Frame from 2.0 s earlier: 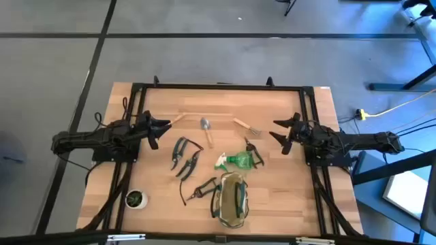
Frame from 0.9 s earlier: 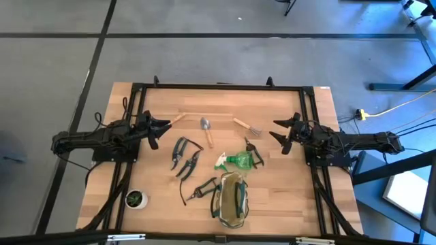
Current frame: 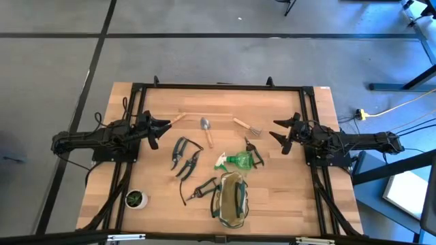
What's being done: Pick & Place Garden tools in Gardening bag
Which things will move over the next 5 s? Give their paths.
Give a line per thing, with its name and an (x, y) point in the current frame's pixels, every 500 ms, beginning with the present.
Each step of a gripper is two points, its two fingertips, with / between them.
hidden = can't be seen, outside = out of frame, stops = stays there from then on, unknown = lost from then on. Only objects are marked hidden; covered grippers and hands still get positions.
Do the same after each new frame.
robot's left gripper: (171, 122)/(172, 126) (171, 122)/(172, 126) (166, 113)/(168, 118) (153, 98)/(152, 98) (154, 99)/(154, 99) (154, 99)/(154, 99) (154, 98)/(152, 98) (157, 102)/(156, 102) (159, 104)/(158, 105) stops
robot's right gripper: (269, 132)/(273, 122) (276, 121)/(274, 120) (292, 101)/(288, 103) (294, 99)/(293, 102) (299, 98)/(290, 100) (288, 89)/(282, 87) (236, 105)/(238, 100) (225, 145)/(229, 136) (229, 154)/(229, 142) (227, 164)/(227, 152) (227, 165)/(228, 154)

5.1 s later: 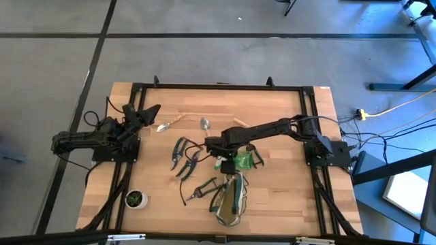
green spray bottle: (236, 161) (236, 161) (239, 161) (233, 154) (222, 153) (213, 164) (217, 193) (223, 193) stops
robot's left gripper: (161, 106)/(159, 106) (161, 106)/(159, 106) (161, 106)/(159, 106) (161, 106)/(159, 106) (161, 107)/(160, 106) (162, 109)/(160, 109) (164, 115)/(161, 115) (174, 128)/(172, 127) (173, 134)/(170, 134) (173, 136)/(170, 136) (172, 139)/(169, 139)
robot's right gripper: (227, 164)/(227, 154) (227, 162)/(228, 157) (230, 162)/(231, 157) (224, 155)/(225, 149) (213, 146)/(214, 140) (202, 163)/(203, 156) (217, 182)/(221, 175) (220, 179)/(225, 176) stops

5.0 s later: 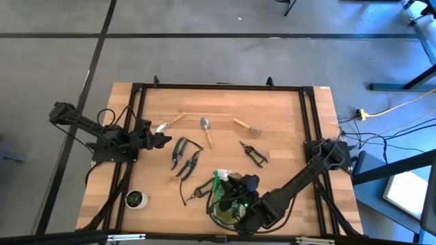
green spray bottle: (224, 193) (223, 195) (222, 196) (221, 197) (221, 198) (220, 198) (220, 200) (222, 202) (223, 204) stops
robot's left gripper: (172, 139)/(169, 139) (172, 141)/(169, 141) (173, 139)/(170, 138) (173, 139)/(170, 138) (173, 139)/(170, 139) (174, 140)/(172, 140) (174, 140)/(172, 140) (174, 140)/(172, 140) (174, 140)/(172, 140) (174, 139)/(171, 139) (172, 125)/(170, 124)
robot's right gripper: (221, 179)/(226, 176) (226, 179)/(231, 176) (219, 187)/(223, 183) (216, 185)/(221, 180) (215, 186)/(221, 179) (212, 186)/(221, 176) (215, 186)/(225, 177) (216, 193)/(227, 183) (217, 199)/(228, 189) (216, 205)/(225, 194) (207, 206)/(215, 204)

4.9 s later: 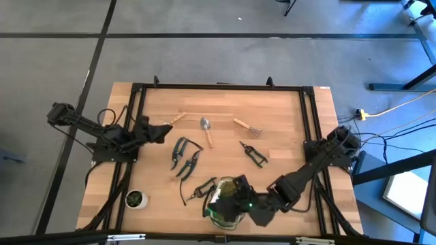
green spray bottle: (223, 207) (223, 207) (223, 207) (223, 207) (223, 207) (223, 207) (223, 207) (231, 204) (233, 204) (234, 203) (239, 200)
gardening bag: (225, 203) (225, 203) (225, 203) (225, 203) (225, 203) (225, 203) (226, 203) (235, 200) (236, 200) (237, 200) (242, 197)
robot's left gripper: (173, 127)/(170, 126) (173, 134)/(170, 133) (169, 161)/(166, 161) (173, 181)/(171, 183) (181, 187)/(181, 187) stops
robot's right gripper: (208, 205)/(216, 201) (206, 197)/(208, 197) (201, 203)/(201, 203) (188, 205)/(188, 205) (203, 205)/(203, 205) (210, 203)/(210, 203) (206, 202)/(206, 202) (214, 205)/(214, 205) (222, 196)/(222, 196) (223, 200)/(223, 200) (230, 203)/(230, 203)

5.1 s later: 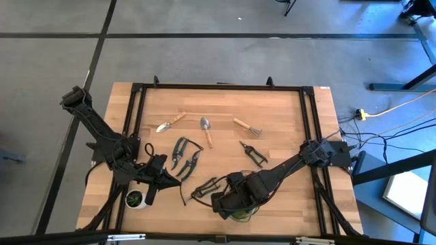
robot's left gripper: (181, 185)/(181, 185) (181, 184)/(181, 185) (184, 177)/(184, 177) (200, 159)/(200, 159) (214, 147)/(214, 147) (234, 147)/(234, 147) (237, 143)/(237, 143) (239, 140)/(239, 140) (238, 125)/(238, 125) (228, 121)/(228, 121) (219, 137)/(219, 138)
robot's right gripper: (232, 203)/(232, 203) (231, 198)/(231, 198) (216, 189)/(216, 189) (223, 208)/(223, 208) (251, 202)/(251, 202) (268, 195)/(268, 195) (268, 195)/(268, 195) (275, 173)/(275, 172) (253, 148)/(252, 148) (243, 131)/(243, 131) (241, 122)/(241, 120)

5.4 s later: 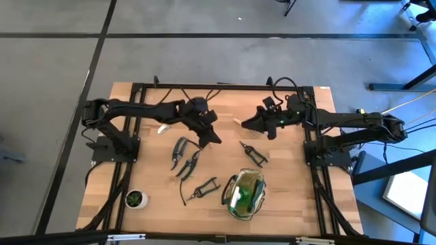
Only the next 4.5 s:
teal-handled pruning shears: (178, 152) (178, 152) (178, 152) (178, 152) (178, 152) (178, 152) (178, 153) (180, 153) (196, 145) (217, 144)
robot's left gripper: (221, 143)/(221, 143) (196, 141)/(196, 141) (182, 143)/(187, 146) (173, 147)/(185, 152) (172, 148)/(185, 152) (172, 149)/(183, 153) (174, 152)/(184, 155) (178, 151)/(186, 153) (192, 141)/(199, 144) (223, 142)/(229, 145)
robot's right gripper: (242, 127)/(241, 125) (254, 142)/(252, 140) (259, 148)/(256, 146) (261, 152)/(258, 150) (261, 152)/(258, 150) (260, 152)/(257, 150) (259, 150)/(256, 148) (259, 150)/(256, 148) (259, 150)/(256, 148) (265, 159)/(262, 157)

